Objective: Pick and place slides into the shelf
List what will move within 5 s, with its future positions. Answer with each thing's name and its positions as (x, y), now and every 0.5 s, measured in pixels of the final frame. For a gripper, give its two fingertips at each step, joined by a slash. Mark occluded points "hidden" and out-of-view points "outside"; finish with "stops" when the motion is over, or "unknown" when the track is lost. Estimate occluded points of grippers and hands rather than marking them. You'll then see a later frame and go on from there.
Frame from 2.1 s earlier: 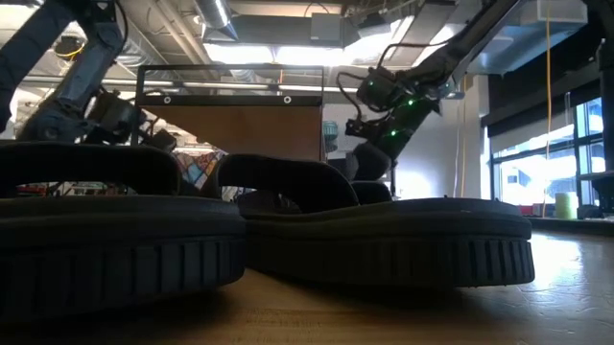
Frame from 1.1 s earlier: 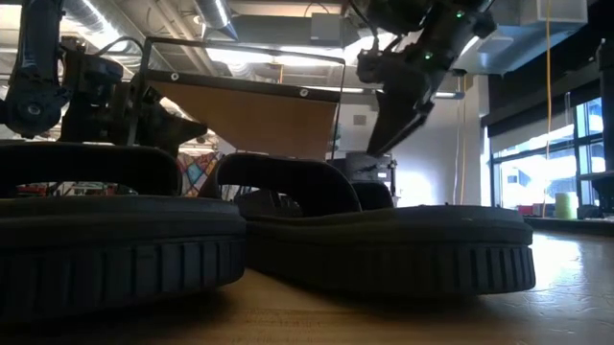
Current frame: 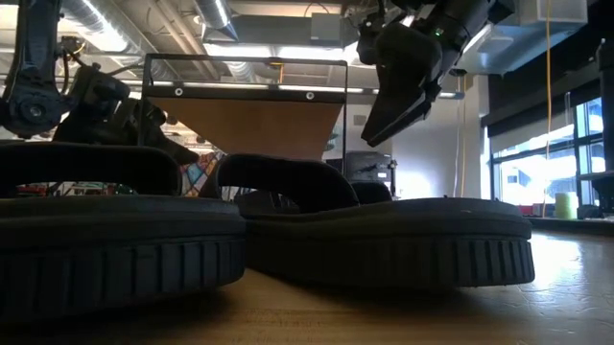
black slide sandal: (379, 211) (379, 211) (379, 211) (379, 211) (379, 211) (379, 211) (379, 211) (379, 211) (379, 210) (380, 205) (365, 209)
robot's left gripper: (197, 159)/(197, 159) (194, 167)/(194, 167) (197, 153)/(197, 153) (207, 146)/(207, 146) (179, 120)/(179, 120) (172, 101)/(172, 101) (173, 99)/(173, 99) (171, 102)/(171, 102) stops
robot's right gripper: (365, 140)/(369, 146) (365, 141)/(369, 146) (368, 143)/(370, 147) (372, 146)/(374, 149) (377, 149)/(377, 151) (441, 162)/(434, 165) (450, 204)/(432, 190) (449, 222)/(428, 203) (442, 243)/(422, 221) (435, 215)/(430, 210) (435, 223)/(431, 218)

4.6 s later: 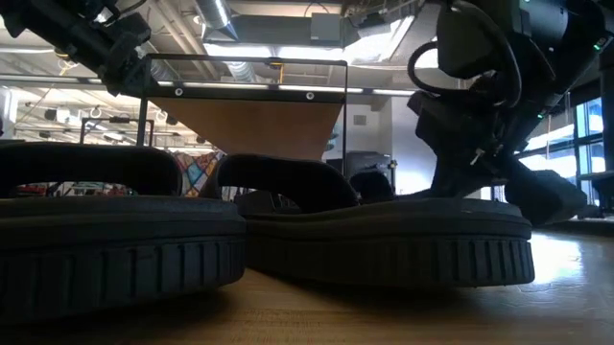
black slide sandal: (380, 204) (361, 211) (315, 213) (293, 210) (284, 193) (276, 187) (276, 201) (276, 205) stops
robot's right gripper: (438, 207)/(433, 202) (429, 223)/(425, 218) (389, 220)/(385, 215) (364, 208)/(360, 204) (351, 196)/(348, 192) (329, 191)/(326, 187) (332, 212)/(329, 208) (333, 212)/(330, 208) (338, 215)/(335, 211) (337, 214)/(331, 206) (337, 214)/(331, 206)

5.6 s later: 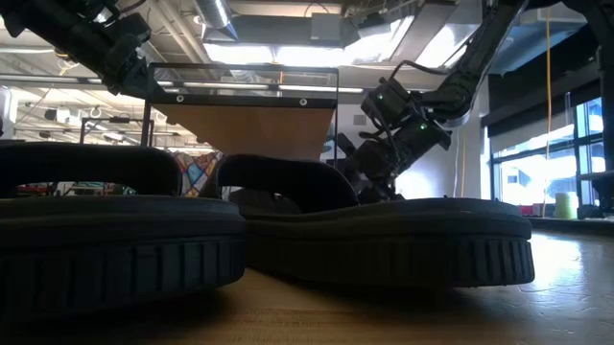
robot's right gripper: (335, 213)/(329, 204) (334, 213)/(327, 204) (340, 218)/(327, 200) (344, 219)/(332, 202) (359, 221)/(354, 208) (346, 213)/(344, 207) (346, 225)/(344, 219) (335, 218)/(335, 212) (345, 203)/(344, 198) (353, 172)/(354, 165) (384, 115)/(372, 118)

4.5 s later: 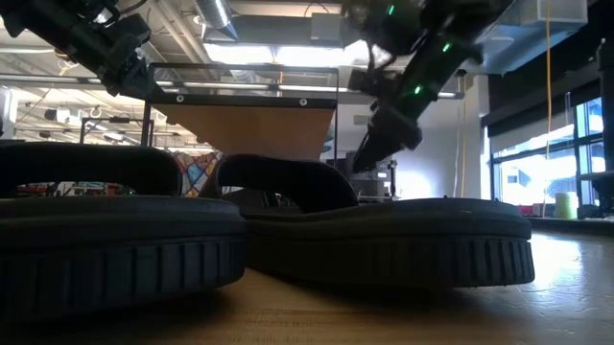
wooden shelf with black frame: (243, 150) (243, 150) (243, 150) (243, 150) (243, 150) (243, 150) (243, 150) (243, 150) (250, 150) (269, 150) (280, 150)
black slide sandal: (368, 228) (368, 228) (368, 228) (368, 228) (369, 231) (370, 238) (361, 231) (341, 223) (350, 218) (409, 185) (475, 153)
robot's right gripper: (353, 172)/(354, 165) (384, 115)/(372, 118) outside/(374, 3) outside/(345, 11) (540, 313)/(445, 229) outside/(483, 259) (515, 305)/(437, 227) (465, 286)/(415, 228) (437, 258)/(427, 244) (550, 196)/(533, 187) outside

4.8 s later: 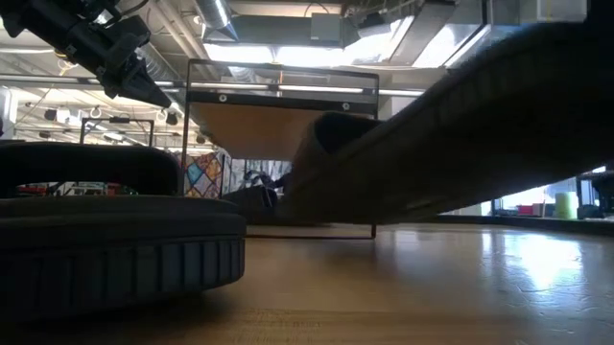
black slide sandal: (460, 144) (498, 166) (524, 178) (518, 155) (558, 150) (542, 158) (471, 170) (430, 177) (396, 189) (346, 196) (302, 198)
robot's right gripper: outside/(594, 102) outside outside outside outside (612, 131)/(606, 128) (516, 147)/(511, 145) (516, 149)/(509, 148) (496, 149)/(488, 147) (435, 197)/(429, 194) (397, 192)/(392, 189)

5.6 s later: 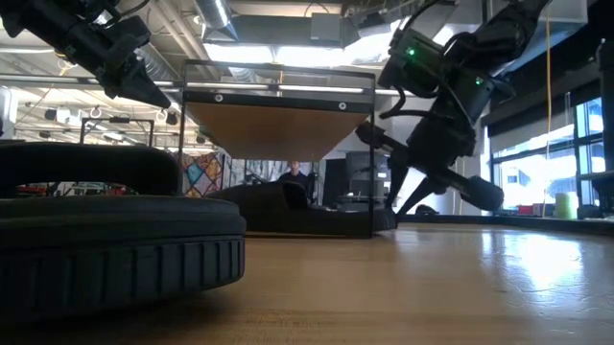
wooden shelf with black frame: (276, 150) (262, 150) (247, 150) stops
black slide sandal: (296, 211) (268, 194) (257, 197) (257, 203) (257, 209) stops
robot's left gripper: (167, 107)/(167, 107) (167, 107)/(167, 107) (167, 107)/(167, 107) (167, 107)/(167, 107) (167, 107)/(167, 107) (167, 107)/(167, 107) (167, 107)/(167, 107) (158, 143)/(158, 143) (164, 163)/(164, 163) (163, 184)/(163, 184) (170, 208)/(170, 208)
robot's right gripper: (389, 225)/(384, 222) (358, 205)/(353, 201) (339, 213)/(335, 210) (340, 214)/(326, 199) (343, 215)/(328, 197) (361, 202)/(352, 191) (357, 213)/(348, 207) (348, 211)/(341, 204) stops

